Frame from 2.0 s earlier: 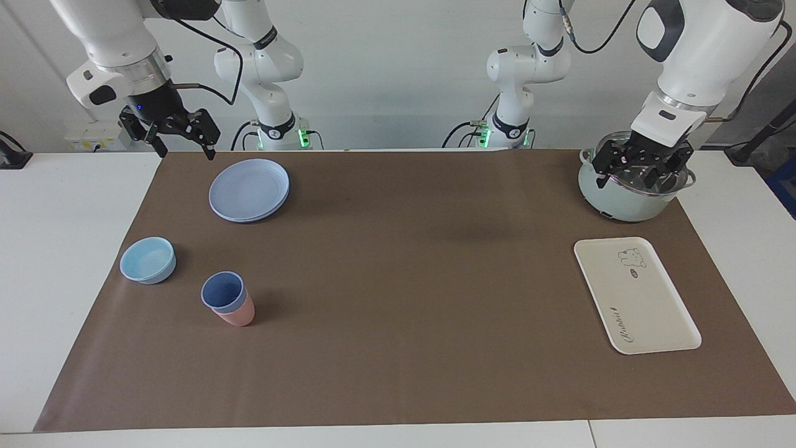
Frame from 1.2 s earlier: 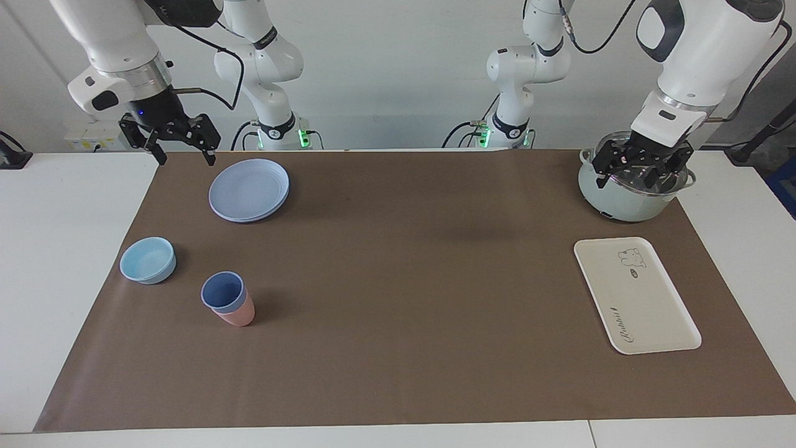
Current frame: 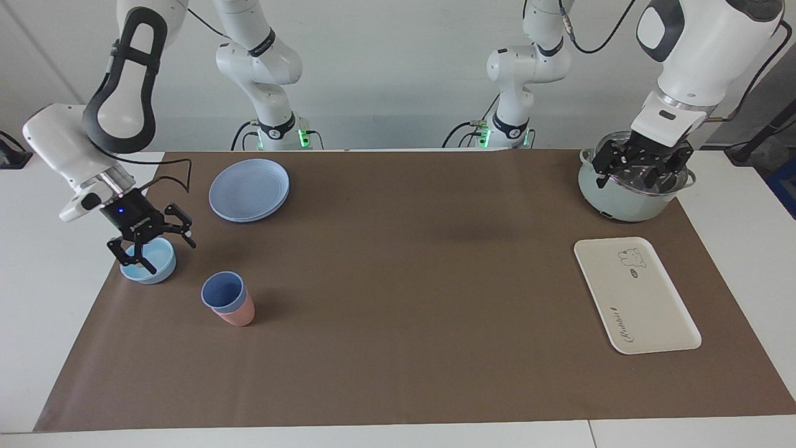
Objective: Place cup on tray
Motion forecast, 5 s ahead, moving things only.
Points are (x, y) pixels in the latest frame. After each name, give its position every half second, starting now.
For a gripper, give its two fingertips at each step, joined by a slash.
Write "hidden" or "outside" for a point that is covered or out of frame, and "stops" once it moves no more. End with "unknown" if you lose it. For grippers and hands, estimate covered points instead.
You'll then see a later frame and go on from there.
blue cup: (228, 297) (228, 297) (228, 297) (230, 302) (231, 299) (235, 297) (233, 298) (238, 288) (265, 263) (339, 227) (353, 216)
pink cup: (231, 304) (231, 304) (231, 304) (235, 306) (237, 305) (241, 303) (239, 305) (245, 293) (263, 262) (331, 227) (338, 217)
robot's left gripper: (603, 184)/(647, 184) (603, 184)/(647, 184) (603, 184)/(647, 184) (603, 184)/(647, 184) (603, 184)/(647, 184) (603, 184)/(647, 184) (603, 184)/(647, 184) (598, 185)/(642, 185) (539, 206)/(570, 205) (450, 244)/(474, 234) (399, 228)/(421, 222)
robot's right gripper: (156, 271)/(193, 247) (182, 298)/(215, 272) (200, 312)/(232, 285) (212, 320)/(243, 292) (218, 320)/(248, 291) (231, 319)/(260, 290) (231, 321)/(257, 297) (236, 312)/(267, 287) (253, 283)/(286, 261) (316, 244)/(345, 223) (329, 232)/(354, 212)

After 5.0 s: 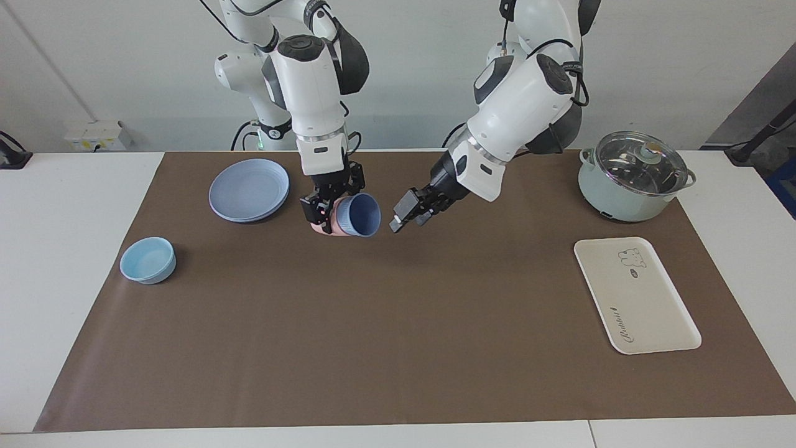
blue cup: (353, 215) (357, 214) (358, 213) (375, 218) (476, 253) (591, 279) (643, 279) (657, 282) stops
pink cup: (338, 217) (341, 215) (340, 215) (338, 216) (331, 224) (289, 251) (236, 286) (232, 305) stops
robot's left gripper: (397, 227)/(419, 221) (371, 214)/(392, 210) (375, 211)/(378, 210) (385, 213)/(387, 212) (502, 252)/(503, 251) (617, 275)/(619, 274) (667, 276)/(669, 276) (678, 278)/(680, 277) (675, 285)/(682, 284) (685, 272)/(722, 272) (630, 245)/(674, 245)
robot's right gripper: (329, 232)/(353, 212) (333, 230)/(357, 210) (332, 231)/(356, 210) (332, 232)/(355, 212) (319, 239)/(346, 220) (271, 269)/(304, 245) (226, 307)/(260, 280) (217, 323)/(250, 299) (223, 322)/(252, 299) (224, 320)/(256, 295) (220, 317)/(254, 291)

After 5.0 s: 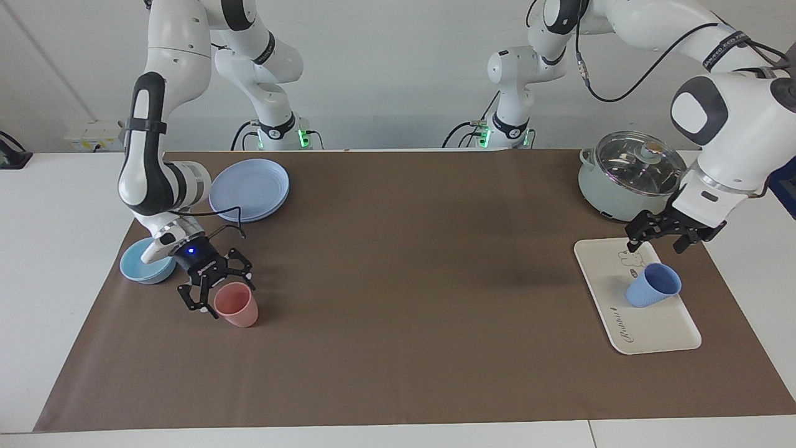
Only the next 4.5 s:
robot's left gripper: (634, 248)/(677, 249) (623, 187)/(669, 187) (604, 170)/(648, 169) (592, 168)/(635, 168) (588, 165)/(630, 165) (590, 166)/(632, 166) (600, 164)/(643, 164) stops
robot's right gripper: (221, 318)/(254, 292) (217, 307)/(254, 282) (215, 297)/(256, 273) (202, 269)/(245, 247) (178, 222)/(225, 212) (170, 179)/(216, 179) (167, 169)/(213, 171) (162, 163)/(207, 166) stops

